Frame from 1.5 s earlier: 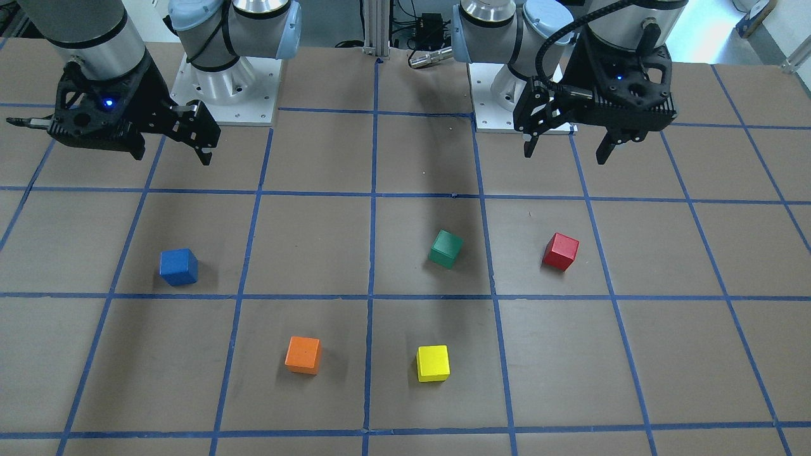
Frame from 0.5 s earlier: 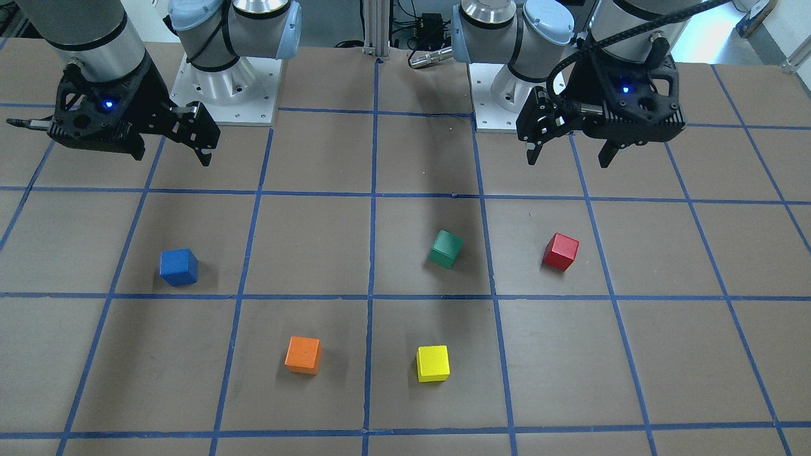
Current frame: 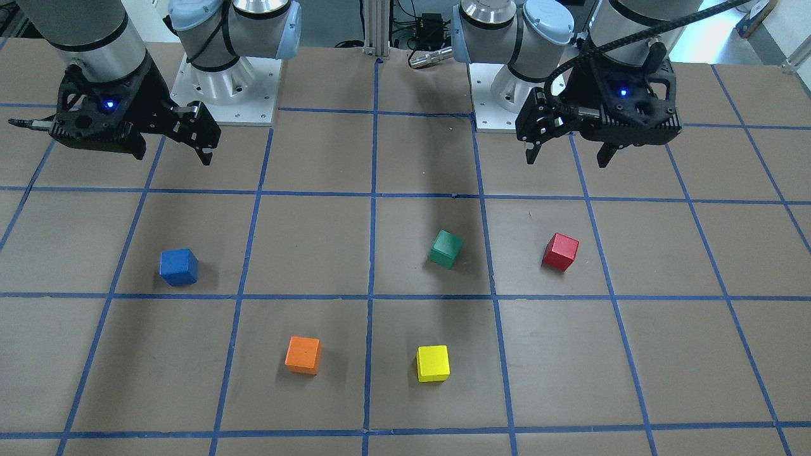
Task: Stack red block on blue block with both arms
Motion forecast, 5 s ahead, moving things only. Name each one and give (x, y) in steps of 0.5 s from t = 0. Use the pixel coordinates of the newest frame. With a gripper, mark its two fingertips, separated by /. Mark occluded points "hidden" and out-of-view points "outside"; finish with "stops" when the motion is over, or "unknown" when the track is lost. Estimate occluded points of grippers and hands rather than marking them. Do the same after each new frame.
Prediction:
red block: (560, 251) (560, 251) (560, 251) (560, 251) (560, 251) (561, 253) (563, 256) (499, 254) (435, 253) (385, 258) (372, 278)
robot's left gripper: (597, 162)/(532, 159) (603, 169)/(540, 162) (616, 210)/(562, 202) (597, 242)/(550, 232) (589, 253)/(547, 241) (579, 256)/(538, 243) (576, 265)/(552, 258) (569, 268)/(541, 262) (460, 261)/(431, 256) (398, 265)/(370, 261) (387, 287)/(360, 283)

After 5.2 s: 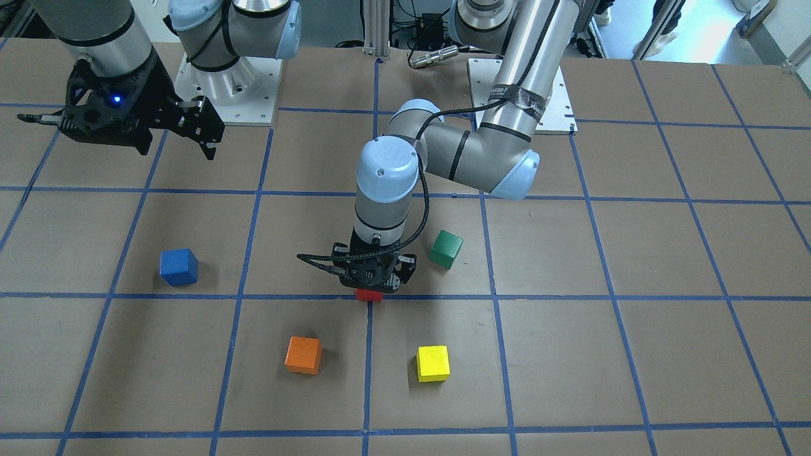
robot's left gripper: (385, 288)/(355, 284) (418, 287)/(367, 279) (504, 226)/(444, 215) (573, 169)/(509, 157) (582, 179)/(519, 168) (599, 171)/(536, 164) stops
robot's right gripper: (211, 156)/(150, 151) (212, 157)/(152, 152) (219, 159)/(161, 155) (247, 181)/(191, 182) (308, 237)/(255, 245) (347, 265)/(297, 276) (370, 274)/(323, 286) (379, 275)/(334, 287) (382, 274)/(337, 286) (382, 275)/(338, 287) (381, 283)/(347, 292)

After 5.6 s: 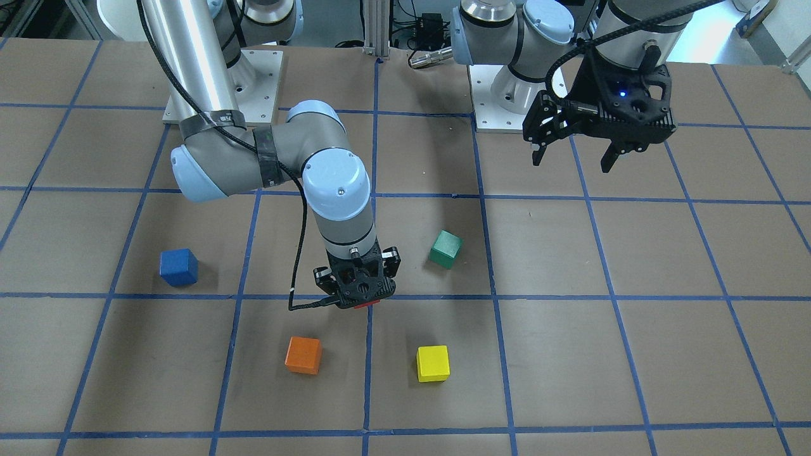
red block: (364, 289) (296, 261) (239, 253) (195, 250) (185, 251) (176, 252) (169, 253) stops
robot's right gripper: (376, 285)/(350, 293) (316, 258)/(285, 262) (245, 254)/(213, 254) (208, 250)/(177, 252) (186, 255)/(155, 258) (190, 254)/(159, 258) (184, 254)/(155, 257) (185, 254)/(153, 257) (192, 250)/(141, 256) (178, 238)/(123, 244) (167, 182)/(104, 185)

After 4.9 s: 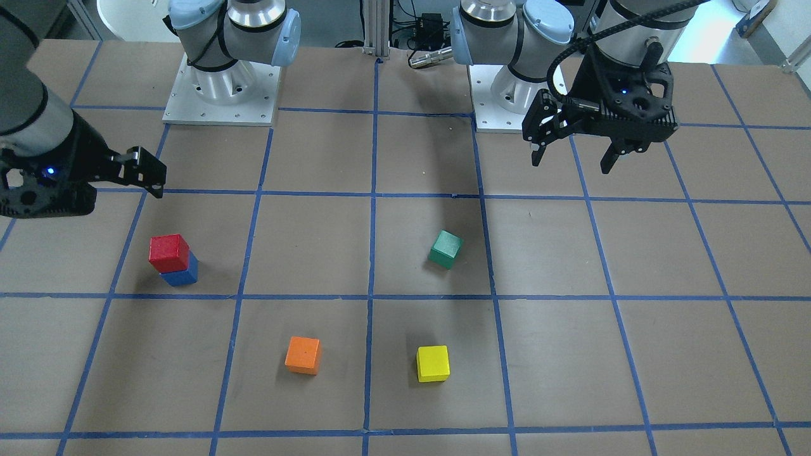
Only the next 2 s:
robot's right gripper: (162, 194)/(100, 198) (206, 161)/(141, 165) (211, 153)/(146, 156) (216, 146)/(154, 148) (216, 141)/(153, 144)

